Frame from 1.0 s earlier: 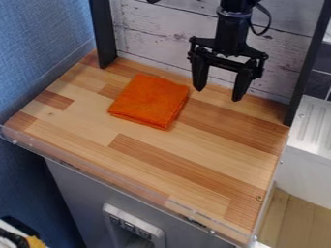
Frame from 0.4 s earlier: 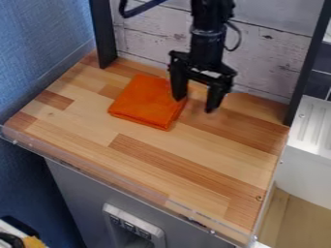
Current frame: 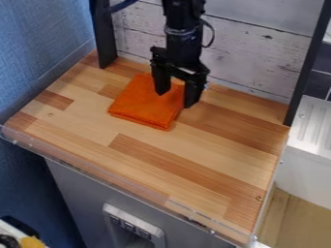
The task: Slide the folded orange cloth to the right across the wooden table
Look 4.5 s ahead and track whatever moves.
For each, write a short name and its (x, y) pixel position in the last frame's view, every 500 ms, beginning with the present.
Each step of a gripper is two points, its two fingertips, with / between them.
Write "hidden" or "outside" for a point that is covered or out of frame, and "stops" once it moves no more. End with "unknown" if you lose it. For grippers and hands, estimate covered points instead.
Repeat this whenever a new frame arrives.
folded orange cloth: (149, 101) (149, 101) (149, 101) (149, 101) (149, 101) (149, 101) (149, 101) (155, 104) (181, 114) (208, 124)
black robot gripper: (162, 95)/(187, 108) (153, 91)/(174, 105) (144, 81)/(158, 92) (146, 90)/(150, 93) (143, 92)/(146, 93) (142, 92)/(145, 93) (143, 94)/(146, 95) (150, 102)/(153, 103) (175, 112)/(178, 114) (199, 123)/(203, 124)

